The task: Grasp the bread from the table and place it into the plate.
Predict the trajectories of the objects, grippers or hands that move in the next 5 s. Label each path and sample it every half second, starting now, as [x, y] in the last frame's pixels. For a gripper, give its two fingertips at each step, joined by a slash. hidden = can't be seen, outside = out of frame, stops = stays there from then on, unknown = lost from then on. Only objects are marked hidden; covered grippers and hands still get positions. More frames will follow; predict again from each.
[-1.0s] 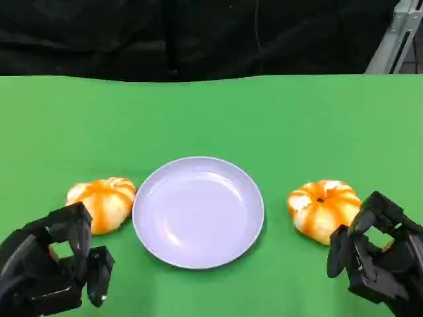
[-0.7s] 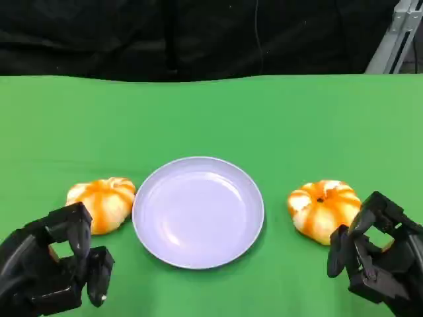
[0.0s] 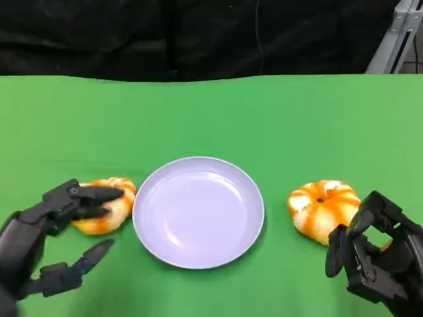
orange striped bread bun: [101, 205] [101, 205] [101, 205] [103, 205] [101, 196] [98, 180] [105, 172] [155, 191] [205, 210] [206, 188] [203, 176]
left gripper: [112, 241]/[123, 193] [96, 250]/[112, 157] [96, 228]/[108, 176] [98, 225]/[106, 181] [97, 214]/[103, 176] [93, 200]/[100, 162] [98, 192]/[107, 156] [143, 210]/[157, 177] [188, 228]/[208, 198] [194, 216]/[209, 176] [192, 206]/[203, 163]
right gripper: [330, 275]/[348, 238] [334, 271]/[352, 235] [334, 271]/[352, 234] [332, 271]/[351, 235] [333, 271]/[352, 235] [334, 271]/[354, 234] stops

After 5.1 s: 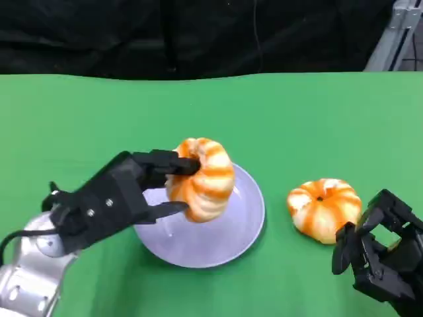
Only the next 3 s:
orange striped bread bun: [200, 180] [203, 203] [200, 194] [197, 186] [196, 182] [195, 182] [190, 183]
left gripper: [188, 206]/[199, 166] [189, 225]/[203, 191] [186, 219]/[201, 189] [183, 213]/[198, 187] [183, 208]/[200, 187] [199, 192]/[210, 163] [155, 230]/[154, 192]

